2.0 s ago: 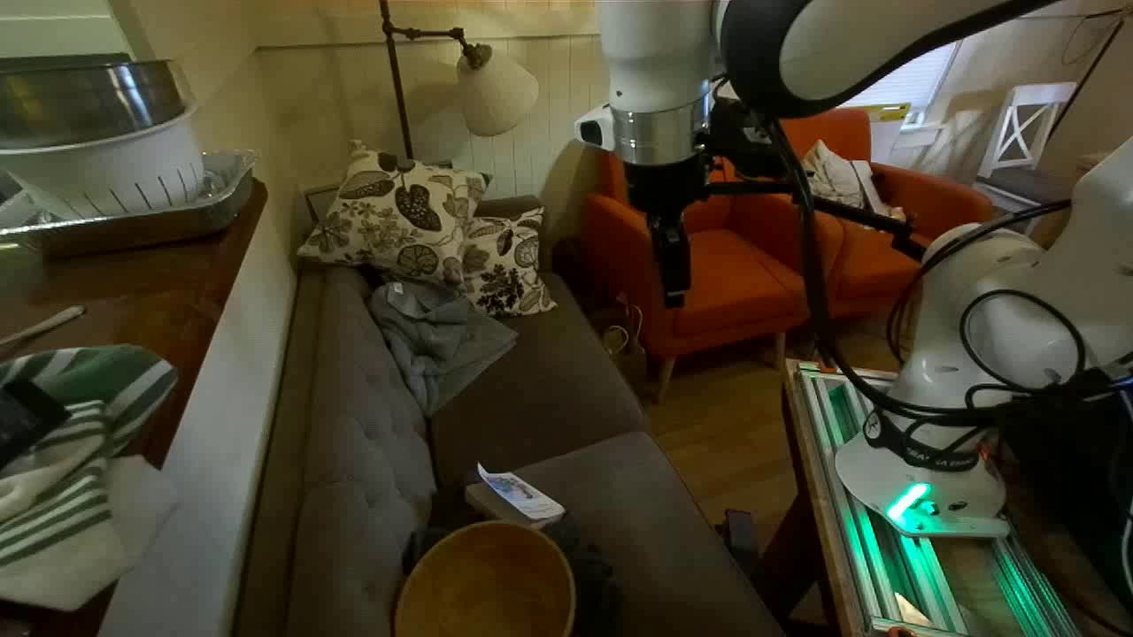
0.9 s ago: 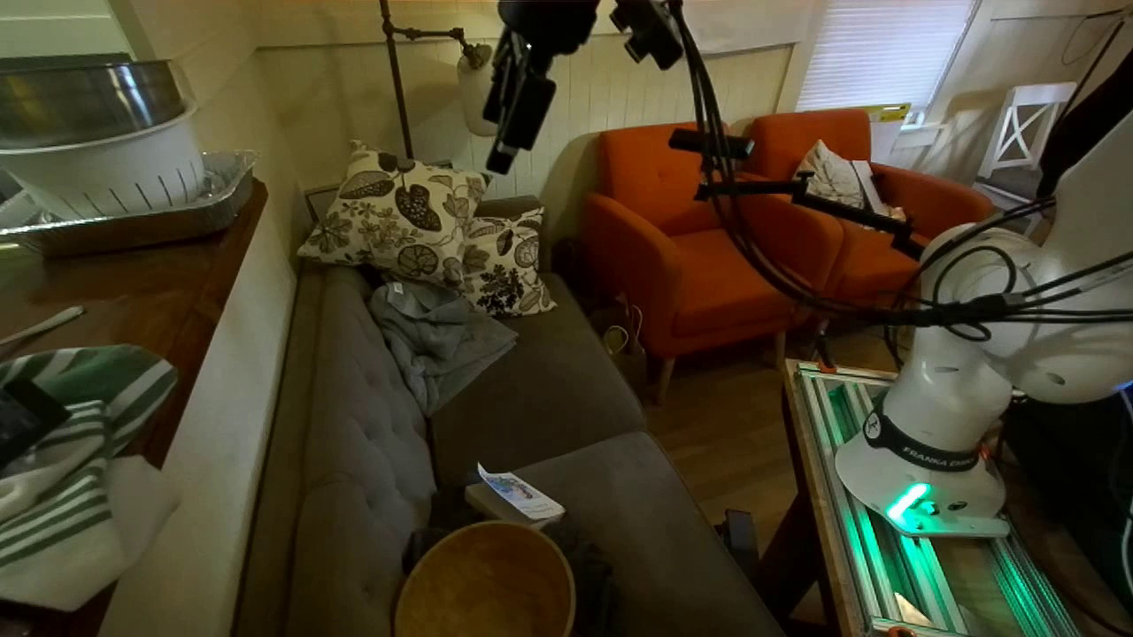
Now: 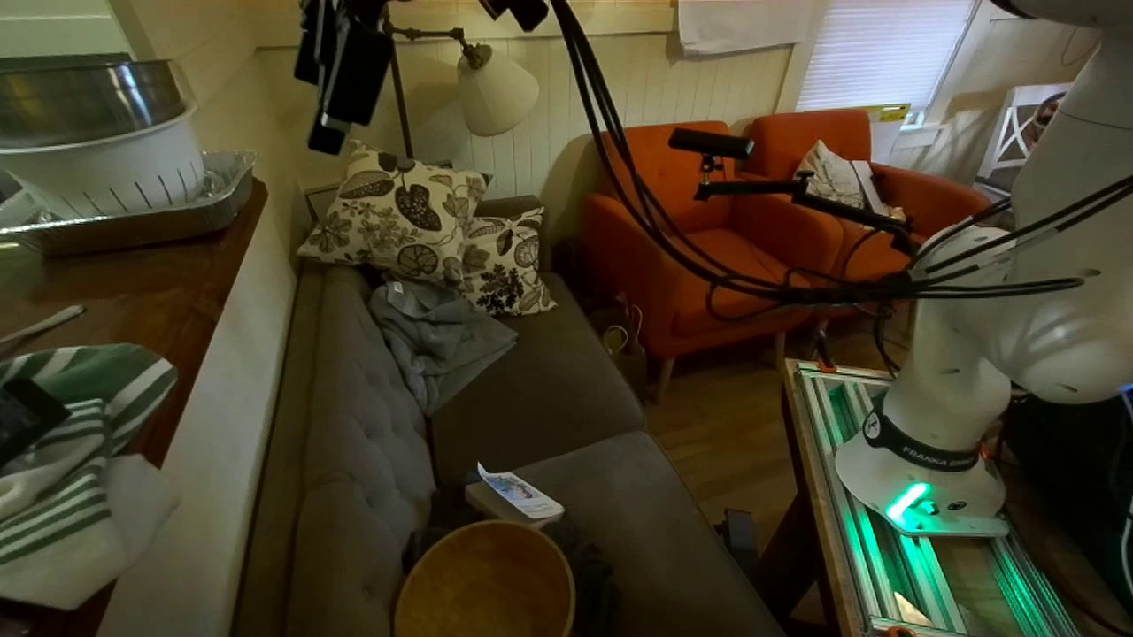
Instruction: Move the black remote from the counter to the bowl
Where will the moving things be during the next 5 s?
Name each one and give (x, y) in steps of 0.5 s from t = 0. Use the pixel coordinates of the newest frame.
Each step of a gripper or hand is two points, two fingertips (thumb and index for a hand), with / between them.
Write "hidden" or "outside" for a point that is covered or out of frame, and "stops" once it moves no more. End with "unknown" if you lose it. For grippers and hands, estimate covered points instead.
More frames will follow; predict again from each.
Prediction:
human hand: (1045, 111)/(1034, 124) outside outside outside outside outside (1064, 142)/(1037, 163) (1057, 164)/(1032, 182) (1047, 173)/(1025, 190) (1043, 177)/(1021, 195) (1041, 182)/(1018, 200)
gripper: (307, 78)/(320, 143) (283, 55)/(293, 126) (201, 102)/(236, 181) (95, 162)/(185, 241) (97, 177)/(186, 253) (49, 264)/(143, 335) outside/(75, 415) outside/(66, 409) outside/(53, 444) outside/(24, 453) outside/(5, 462)

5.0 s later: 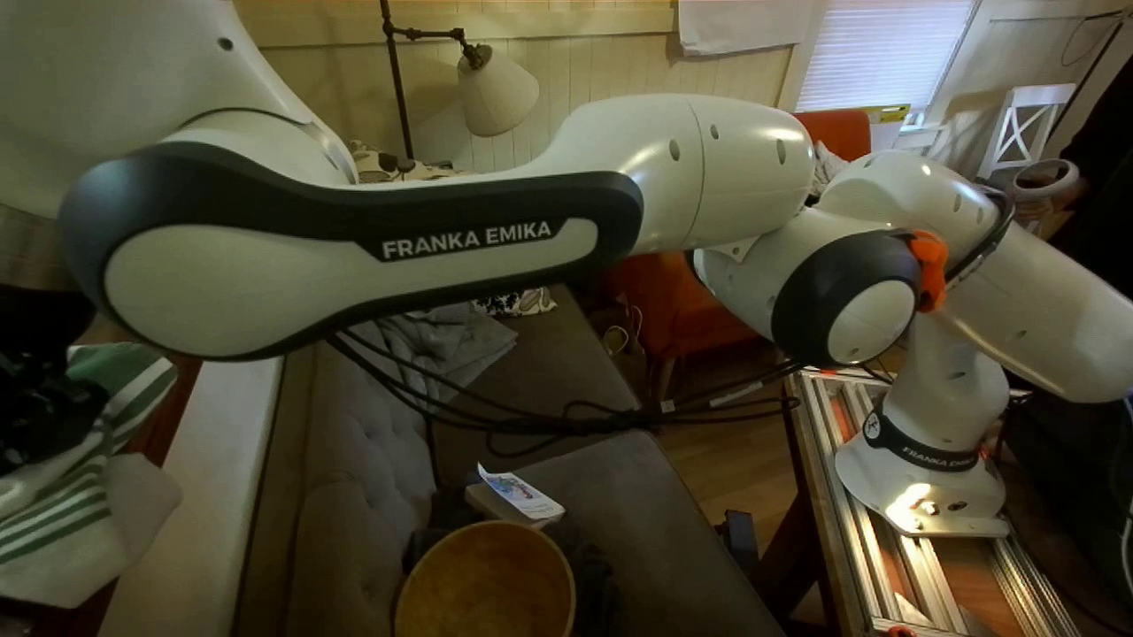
black remote: (14, 428) (9, 428) (9, 428) (861, 430) hidden hidden hidden hidden (46, 384) (99, 404) (152, 424)
green and white striped towel: (71, 469) (65, 467) (64, 465) (936, 467) (667, 467) (318, 466) (62, 465) stops
human hand: (1041, 182)/(1018, 200) (1046, 177)/(1023, 196) (1045, 173)/(1022, 193) (754, 198)/(733, 214) (847, 145)/(823, 161) (967, 86)/(939, 103) (1057, 32)/(1028, 50) (1057, 13)/(1031, 30) (1048, 39)/(1025, 58) (1062, 84)/(1038, 104) (1076, 130)/(1052, 150)
gripper: outside/(5, 462) outside outside/(4, 465) outside/(16, 452) outside/(7, 450) outside outside outside/(11, 297) (138, 302)/(172, 334) (245, 320)/(256, 344) (237, 320)/(247, 344)

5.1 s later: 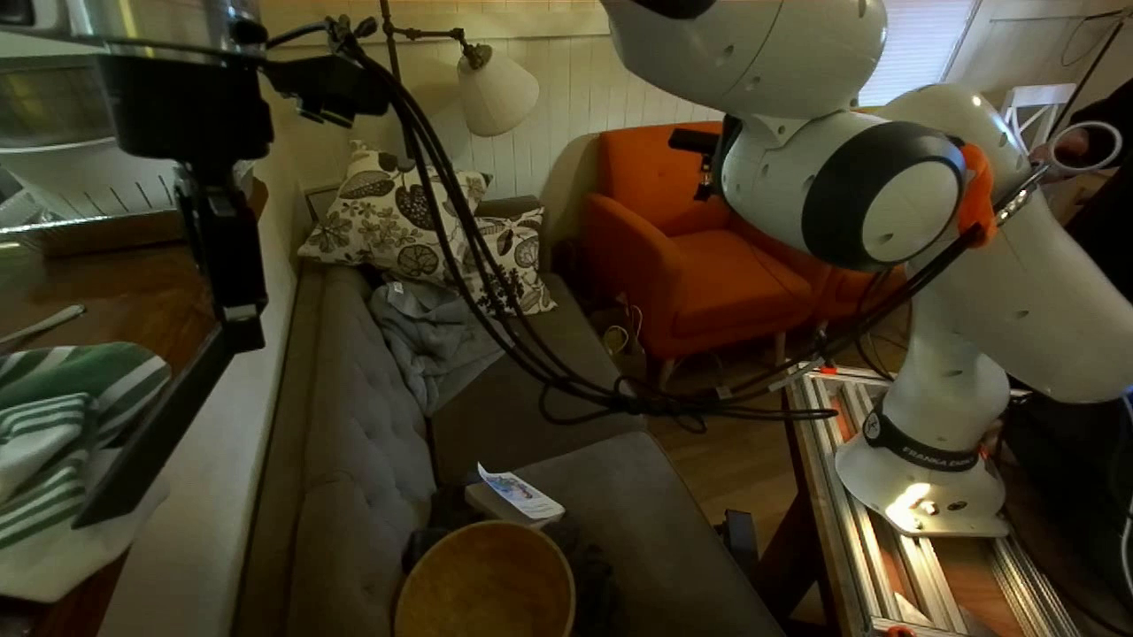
black remote: (159, 426) (288, 444) (347, 449) (343, 448) (367, 464) (392, 481) (401, 488) (394, 502) (393, 509) (405, 526) (473, 577)
human hand: (1078, 136)/(1053, 156) (1079, 111)/(1052, 129) (1059, 137)/(1035, 153) (1044, 150)/(1021, 166) (1041, 147)/(1018, 164) (1038, 144)/(1015, 162) (1034, 126)/(1009, 145) (1077, 75)/(1050, 96) (1106, 52)/(1082, 70) (1110, 63)/(1091, 83) (1110, 77)/(1089, 95)
gripper: (238, 321)/(248, 345) (335, 345)/(348, 367) (389, 375)/(392, 395) (369, 392)/(358, 412) (412, 421)/(400, 437) (422, 444)/(411, 459) (429, 451)/(419, 466) (422, 462)/(416, 483) (420, 469)/(416, 492) (446, 488)/(444, 512) (468, 544)/(473, 569)

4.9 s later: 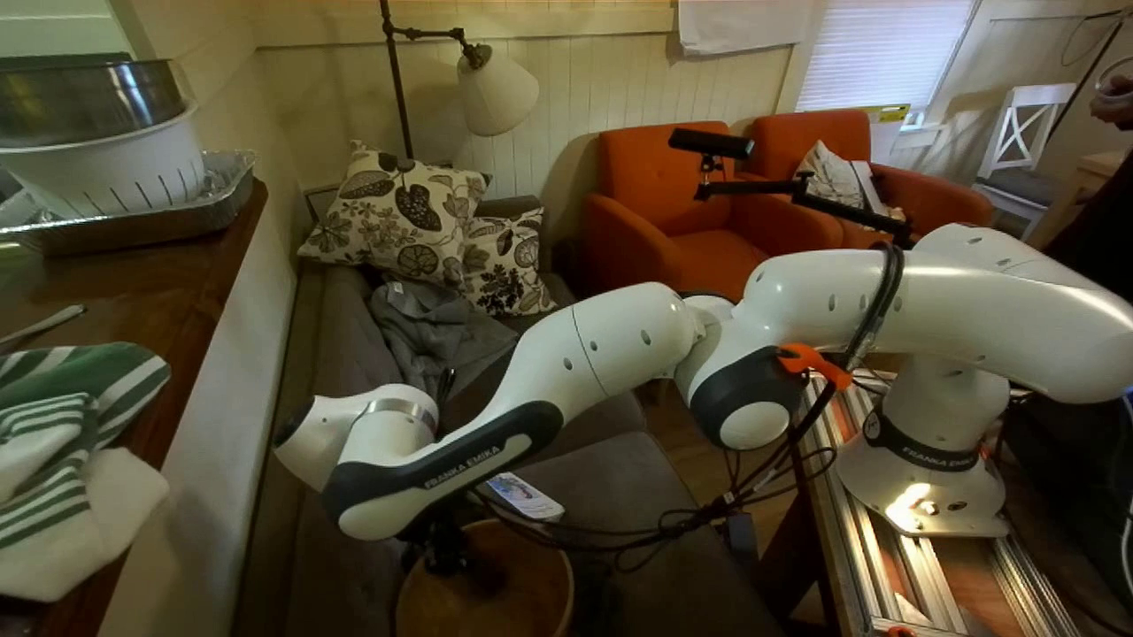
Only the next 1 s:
black remote: (471, 573) (488, 603) (490, 605)
human hand: (1115, 80)/(1096, 97) (1074, 63)/(1048, 79) (1060, 22)/(1036, 37)
gripper: (467, 537)/(471, 562) (444, 538)/(453, 573) (404, 503)/(403, 548)

